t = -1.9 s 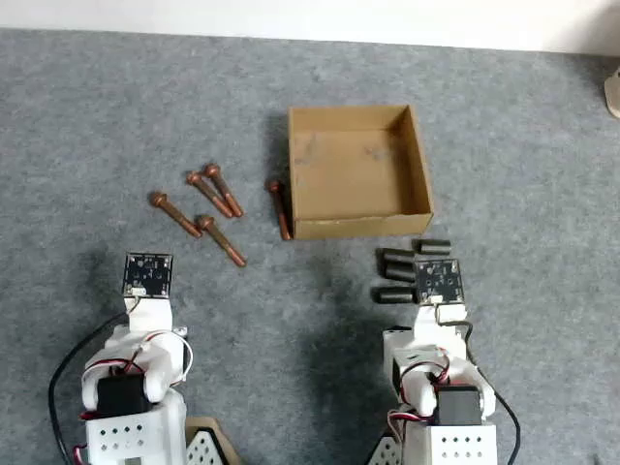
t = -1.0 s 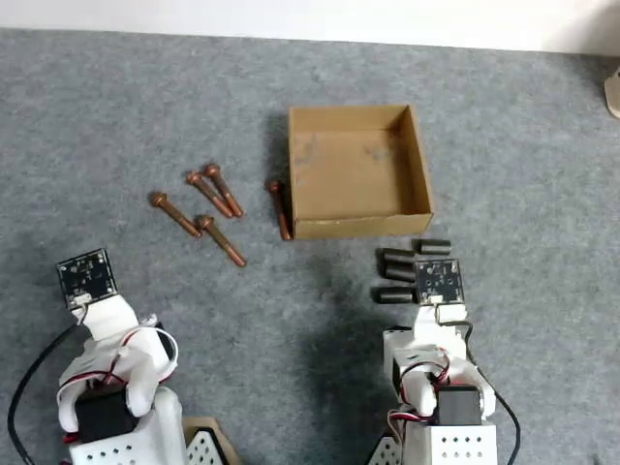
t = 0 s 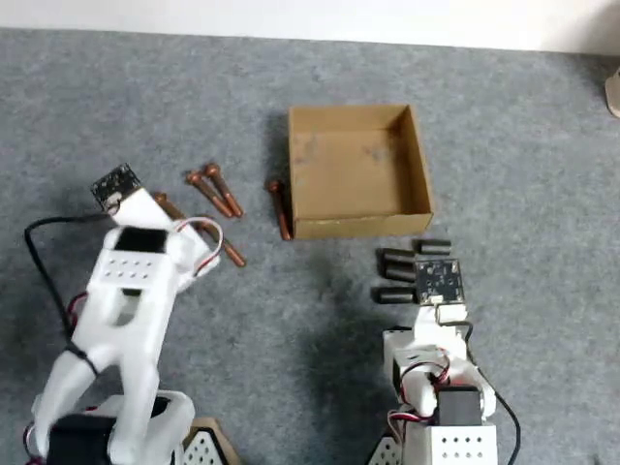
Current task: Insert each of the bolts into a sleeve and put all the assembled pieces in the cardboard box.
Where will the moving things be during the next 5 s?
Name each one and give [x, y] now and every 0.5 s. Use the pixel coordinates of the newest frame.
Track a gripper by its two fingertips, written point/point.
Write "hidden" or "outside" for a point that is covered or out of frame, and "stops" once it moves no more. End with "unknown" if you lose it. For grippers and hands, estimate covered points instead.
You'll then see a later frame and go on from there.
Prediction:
copper bolt: [222, 240] [222, 240] [222, 240] [222, 240] [222, 240] [222, 240] [225, 239] [228, 237] [197, 246] [168, 289] [166, 300]
left gripper: [172, 263]/[187, 252] [186, 250]/[206, 240] [196, 239]/[219, 230] [203, 237]/[227, 226] [212, 240]/[234, 224] [209, 239]/[230, 224] [211, 236]/[226, 225] [215, 234]/[225, 226] [181, 240]/[192, 232] [151, 276]/[163, 268] [152, 285]/[164, 279]
right gripper: [397, 333]/[407, 333] [397, 333]/[407, 333] [397, 333]/[407, 333] [397, 333]/[407, 333] [397, 333]/[407, 333] [397, 333]/[407, 333] [397, 333]/[407, 333] [397, 333]/[407, 333] [396, 325]/[406, 325] [396, 268]/[407, 267] [397, 284]/[413, 272]

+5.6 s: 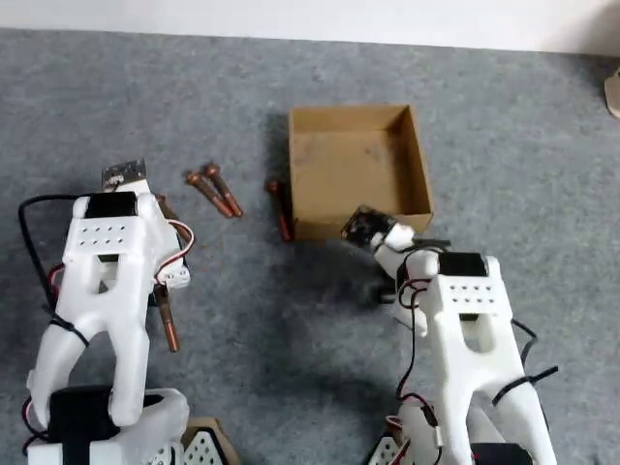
copper bolt: [165, 314] [165, 314] [165, 313] [166, 313] [166, 313] [163, 307] [201, 247] [239, 211] [261, 213] [282, 215] [296, 224]
black sleeve: [396, 295] hidden hidden hidden hidden hidden [376, 252] [362, 254] [339, 258] [316, 263] [315, 265]
left gripper: [154, 295]/[167, 292] [154, 295]/[167, 291] [155, 295]/[167, 291] [155, 294]/[168, 291] [155, 294]/[168, 291] [152, 289]/[165, 285] [187, 235]/[203, 234] [225, 202]/[241, 202] [246, 202]/[263, 200] [267, 202]/[284, 199] [282, 211]/[300, 206]
right gripper: [397, 303]/[419, 278] [397, 303]/[413, 279] [397, 302]/[406, 281] [397, 302]/[402, 284] [399, 309]/[405, 294] [384, 306]/[395, 295] [369, 276]/[387, 270] [352, 261]/[372, 255] [329, 264]/[348, 254] [306, 267]/[325, 254] [306, 269]/[324, 256]

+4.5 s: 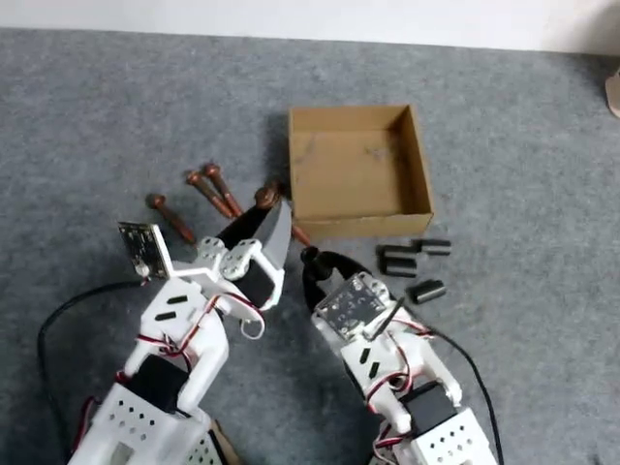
copper bolt: [282, 215] [296, 224] [289, 223] [289, 222] [301, 235] [324, 239] [347, 243] [365, 248] [365, 250] [356, 224] [334, 171]
black sleeve: [316, 263] [315, 265] [314, 268] [323, 264] [324, 264] [338, 258] [353, 252] [365, 249] [365, 249] [356, 223] [333, 168]
left gripper: [267, 202]/[284, 199] [282, 211]/[300, 206] [274, 210]/[292, 206] [272, 209]/[290, 205] [287, 223]/[305, 218] [274, 220]/[319, 232] [260, 217]/[333, 246] [238, 217]/[330, 252] [189, 229]/[274, 230] stops
right gripper: [306, 267]/[325, 254] [306, 269]/[324, 256] [304, 272]/[323, 259] [313, 268]/[331, 255] [314, 268]/[332, 255] [328, 259]/[347, 248] [342, 250]/[363, 240] [353, 245]/[375, 237] [352, 248]/[375, 243] [345, 227]/[367, 222] [325, 171]/[344, 166]

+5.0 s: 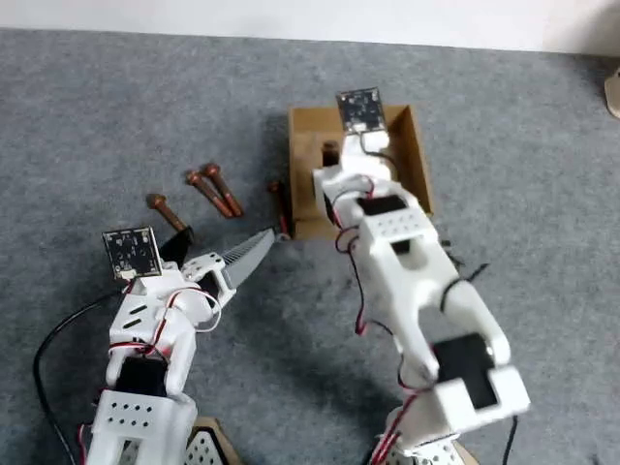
copper bolt: [334, 171] [308, 202] stops
black sleeve: [333, 168] [308, 201] stops
left gripper: [189, 229]/[274, 230] [189, 229]/[274, 230] [189, 230]/[274, 231] [190, 232]/[273, 233] [187, 236]/[269, 235] [170, 250]/[251, 239] stops
right gripper: [325, 171]/[344, 166] [300, 204]/[319, 199] [335, 229]/[353, 216] [370, 254]/[387, 233] [399, 275]/[412, 247] [401, 282]/[406, 254] [400, 276]/[404, 250] [394, 270]/[400, 245] [392, 266]/[402, 243] [391, 264]/[405, 242] [391, 261]/[409, 238]

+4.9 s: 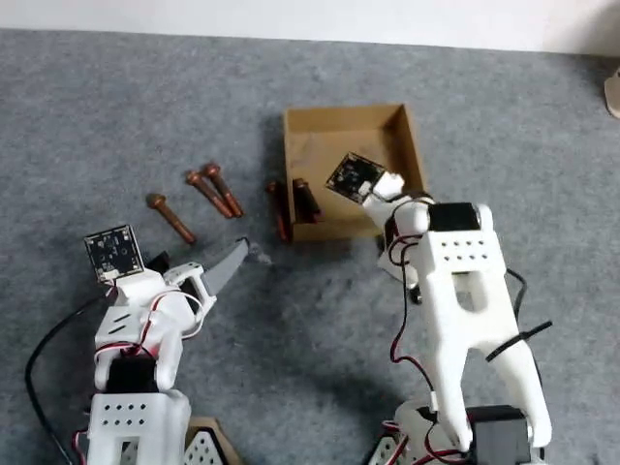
copper bolt: [170, 218] [170, 218] [170, 218] [170, 218] [170, 218] [170, 218] [170, 218] [170, 218] [176, 217] [183, 216] [184, 207]
black sleeve: hidden hidden hidden hidden [364, 270] [357, 286] [356, 290] [356, 291] [345, 297] [331, 304] [316, 302]
left gripper: [166, 252]/[246, 239] [166, 253]/[247, 243] [166, 252]/[248, 244] [163, 257]/[248, 247] [160, 262]/[247, 250] [156, 249]/[240, 233] [152, 239]/[213, 221] [148, 231]/[181, 211] [157, 222]/[179, 207] [169, 211]/[186, 203] [174, 197]/[187, 194]
right gripper: [389, 258]/[410, 235] [398, 272]/[406, 247] [397, 271]/[401, 254] [377, 273]/[387, 261] [356, 275]/[374, 267] [348, 290]/[367, 283] [347, 295]/[365, 287] [347, 296]/[365, 288] [336, 302]/[354, 292] [323, 309]/[340, 298] [306, 308]/[325, 295]

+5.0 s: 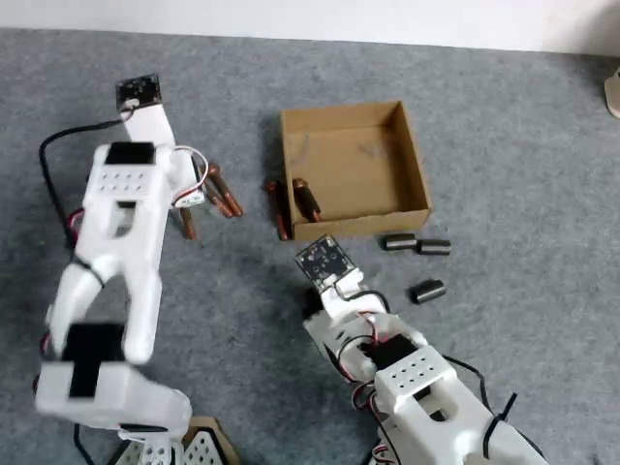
copper bolt: [184, 207] [201, 188] [252, 190] [272, 195] [293, 200] [302, 205] [305, 221] [315, 241] [329, 265] [332, 212] [319, 176]
black sleeve: [316, 302] [304, 271] [295, 237] [300, 238] [304, 238] [306, 239] [308, 240] [313, 245] [327, 266] [330, 213] [318, 175]
left gripper: [174, 197]/[187, 194] [191, 180]/[207, 177] [240, 179]/[259, 174] [259, 184]/[278, 180] [278, 189]/[297, 186] [286, 195]/[304, 192] [287, 211]/[314, 209] [269, 225]/[340, 226] [190, 254]/[284, 244] [173, 259]/[276, 262] [172, 259]/[277, 267]
right gripper: [306, 308]/[325, 295] [294, 277]/[314, 264] [283, 242]/[305, 228] [287, 243]/[310, 228] [292, 245]/[314, 228] [294, 245]/[316, 228] [294, 247]/[317, 230] [298, 251]/[320, 234] [315, 269]/[337, 258] [319, 215]/[341, 207] [307, 179]/[328, 171]

